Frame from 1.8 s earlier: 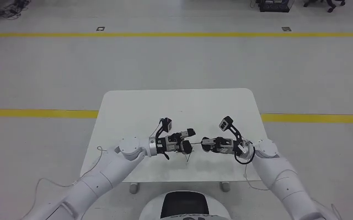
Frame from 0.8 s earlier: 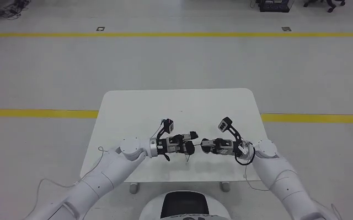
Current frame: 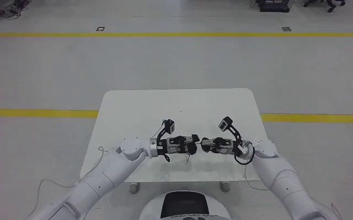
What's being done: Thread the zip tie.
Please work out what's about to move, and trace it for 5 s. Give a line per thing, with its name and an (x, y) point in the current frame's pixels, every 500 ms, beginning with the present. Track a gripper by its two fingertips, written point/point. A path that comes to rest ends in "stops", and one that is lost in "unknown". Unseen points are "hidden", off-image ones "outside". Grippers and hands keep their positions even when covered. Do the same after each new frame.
black zip tie: (195, 144) (195, 144) (195, 145) (194, 145) (194, 144) (194, 145) (194, 145) (193, 145) (192, 146) (187, 145) (168, 136)
robot's left gripper: (196, 148)/(197, 138) (196, 147)/(197, 138) (197, 147)/(198, 139) (198, 145)/(198, 142) (198, 145)/(198, 144) (198, 145)/(198, 144) (198, 144)/(198, 144) (198, 145)/(198, 144) (197, 145)/(197, 145) (193, 144)/(193, 144) (174, 134)/(174, 134)
robot's right gripper: (201, 143)/(200, 144) (201, 144)/(200, 144) (200, 145)/(200, 145) (199, 145)/(199, 145) (200, 144)/(200, 144) (199, 145)/(199, 145) (199, 145)/(199, 145) (199, 146)/(199, 146) (204, 139)/(200, 149) (209, 136)/(201, 152) (209, 136)/(201, 152)

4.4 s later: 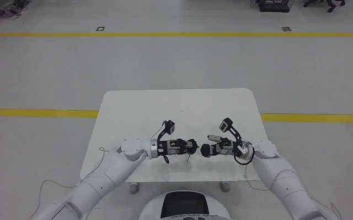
black zip tie: (191, 146) (172, 138) (168, 136) (168, 136) (168, 136) (168, 136) (161, 136) (153, 135) stops
robot's left gripper: (197, 145)/(197, 145) (175, 134)/(175, 134) (174, 134)/(174, 134) (174, 134)/(174, 134) (174, 134)/(174, 134) (174, 134)/(174, 134) (168, 132)/(168, 131) (159, 133)/(159, 133) stops
robot's right gripper: (209, 136)/(201, 152) (209, 136)/(201, 152) (205, 136)/(202, 148) (196, 146)/(204, 145) (195, 147)/(204, 146) (189, 156)/(202, 146) (186, 155)/(199, 144) (183, 158)/(197, 145) (179, 160)/(197, 145) (181, 162)/(195, 141) (181, 160)/(194, 139)

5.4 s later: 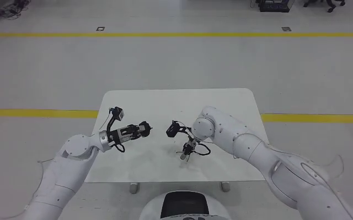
robot's right gripper: (181, 160)/(194, 139) (180, 159)/(190, 135) (180, 160)/(188, 135) (180, 159)/(189, 134) (183, 157)/(188, 142) (183, 155)/(186, 147) (183, 155)/(184, 150) stops

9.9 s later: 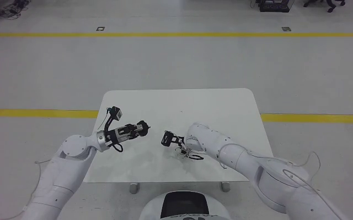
black zip tie: (142, 129) (142, 129) (142, 129) (142, 129) (143, 131) (149, 137) (158, 146) (167, 152) stops
black zip tie: (182, 151) (181, 143) (180, 135) (181, 130) (185, 131) (186, 132) (185, 135) (184, 137) (182, 139) stops
robot's left gripper: (148, 126)/(148, 126) (148, 126)/(148, 126) (148, 126)/(148, 126) (148, 126)/(148, 126) (148, 126)/(148, 126) (156, 137)/(156, 137) (164, 144)/(164, 144) (174, 149)/(174, 149) (174, 147)/(174, 147) stops
robot's right gripper: (183, 148)/(183, 147) (182, 141)/(182, 140) (182, 137)/(182, 136) (182, 127)/(182, 127) (185, 129)/(185, 129) (190, 130)/(190, 130) (187, 133)/(187, 133) (185, 136)/(185, 136) (183, 137)/(183, 137) stops

